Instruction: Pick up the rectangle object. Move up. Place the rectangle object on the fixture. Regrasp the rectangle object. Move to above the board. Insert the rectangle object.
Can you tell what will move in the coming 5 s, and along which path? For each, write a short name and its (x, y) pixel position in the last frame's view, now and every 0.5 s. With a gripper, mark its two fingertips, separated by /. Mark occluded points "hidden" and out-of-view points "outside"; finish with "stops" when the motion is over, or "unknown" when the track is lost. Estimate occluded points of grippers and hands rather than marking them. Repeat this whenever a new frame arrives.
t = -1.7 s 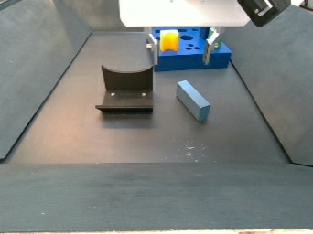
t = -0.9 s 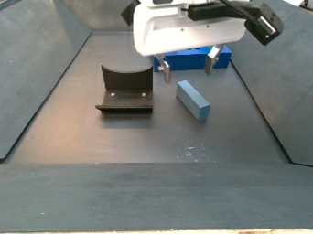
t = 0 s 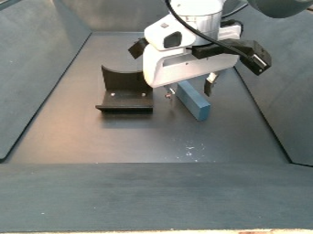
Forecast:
light blue rectangular block: (193, 100) (197, 100) (198, 99) (196, 98) (194, 97) (193, 96) (193, 96) (192, 97) (192, 86) (194, 70) (191, 58)
gripper: (176, 105)/(205, 95) (191, 102)/(204, 98) (189, 101)/(202, 97) (187, 100)/(200, 97) (185, 100)/(199, 96) (184, 99)/(197, 95) (183, 98)/(196, 95) (183, 100)/(197, 96) (182, 91)/(196, 87) (184, 72)/(199, 69) (188, 49)/(204, 46)

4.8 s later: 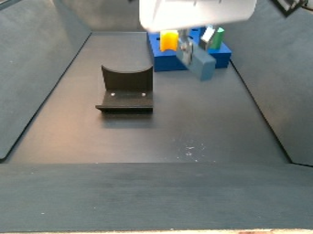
light blue rectangular block: (196, 58) (185, 58) (174, 58) (163, 58) (146, 63) (120, 34) (122, 31) (124, 27) (125, 31) (126, 58) (126, 79)
gripper: (186, 59)/(202, 56) (189, 36)/(207, 33) (171, 50)/(190, 49) (150, 60)/(168, 59) (134, 63)/(152, 63) (111, 35)/(132, 35) (113, 32)/(134, 32) (114, 30)/(135, 30) (115, 33)/(135, 32) (117, 64)/(135, 64) (117, 85)/(133, 84)

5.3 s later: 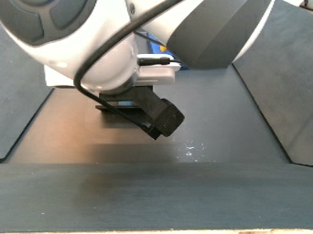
gripper: (117, 84)/(133, 84) (103, 74)/(141, 74) (97, 49)/(139, 49) (96, 23)/(139, 22) (102, 6)/(142, 4) (102, 7)/(143, 4) stops

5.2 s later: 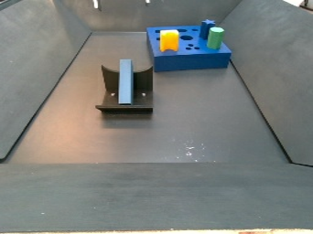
light blue rectangular block: (126, 82) (126, 82) (126, 82) (126, 82) (126, 82) (126, 82) (126, 82) (123, 73) (116, 54) (106, 27) (96, 1)
gripper: (102, 9)/(145, 5) (102, 8)/(146, 5) (102, 7)/(146, 3) (106, 26)/(148, 22) (109, 56)/(148, 53) (112, 76)/(147, 74) (111, 79)/(146, 77) (119, 78)/(134, 77) (108, 51)/(125, 49) (98, 21)/(117, 20) outside

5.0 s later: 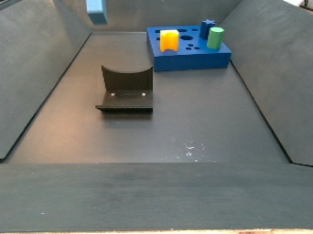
light blue rectangular block: (96, 1) hidden hidden hidden hidden hidden (172, 1) (173, 1) (173, 3) stops

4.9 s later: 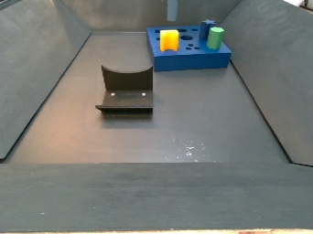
light blue rectangular block: (172, 4) (175, 10) (172, 10) (169, 12) (167, 12) (163, 12) stops
gripper: outside (169, 5)/(181, 5) (165, 5)/(177, 5) (165, 8)/(176, 8) (162, 7)/(173, 7) (158, 6)/(170, 7) (157, 7)/(168, 8) stops

